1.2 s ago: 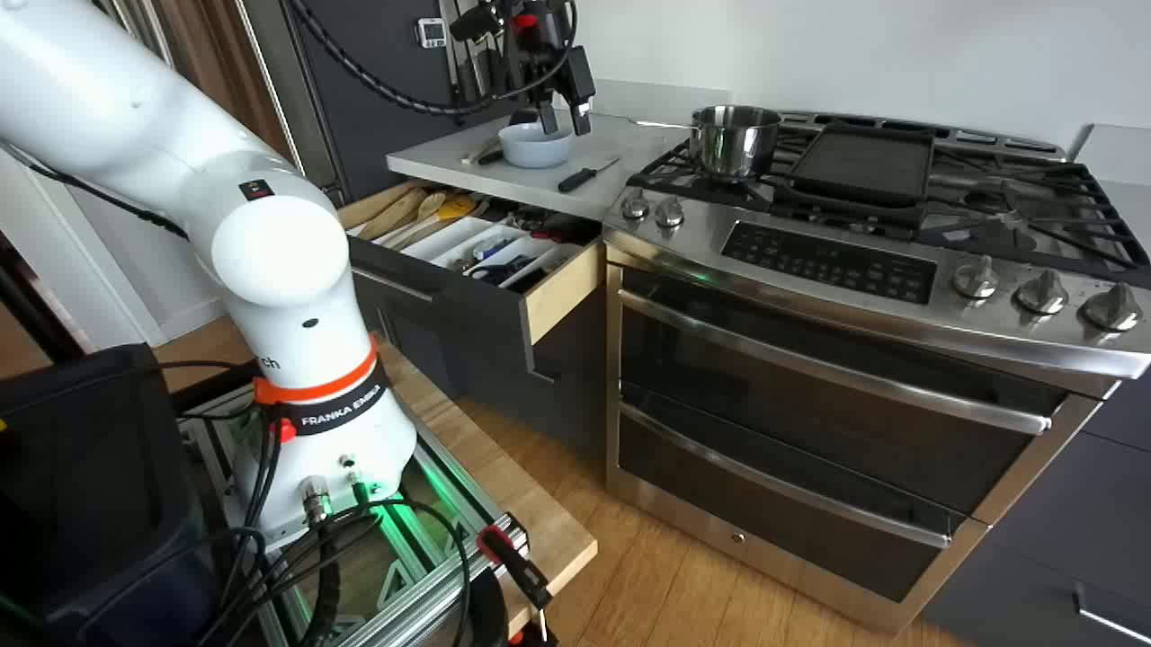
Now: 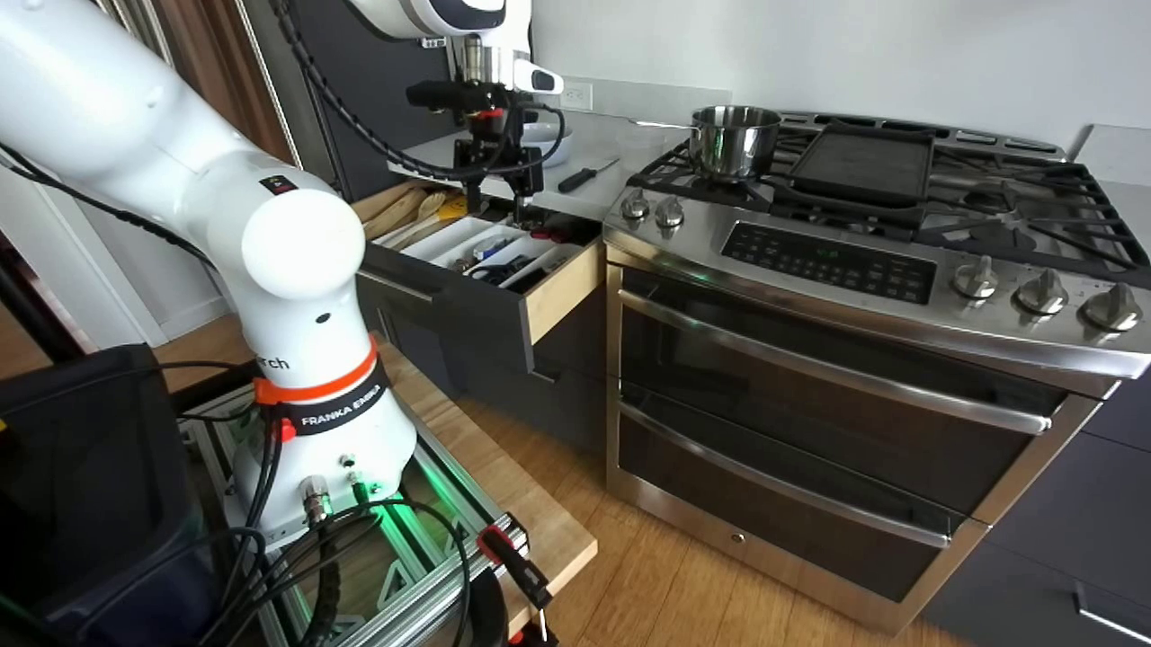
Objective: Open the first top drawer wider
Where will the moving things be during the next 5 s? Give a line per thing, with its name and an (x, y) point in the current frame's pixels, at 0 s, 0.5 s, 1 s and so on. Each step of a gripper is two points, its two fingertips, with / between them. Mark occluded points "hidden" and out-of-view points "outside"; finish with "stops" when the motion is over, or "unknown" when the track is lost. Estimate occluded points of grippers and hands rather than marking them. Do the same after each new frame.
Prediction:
gripper: (520, 223)/(477, 215) (506, 245)/(460, 236) (484, 244)/(438, 235) (458, 249)/(414, 239) (465, 254)/(426, 243) (463, 273)/(427, 264) (451, 286)/(415, 276) (436, 295)/(400, 285) (438, 280)/(401, 271) (427, 228)/(389, 223) (415, 187)/(377, 186)

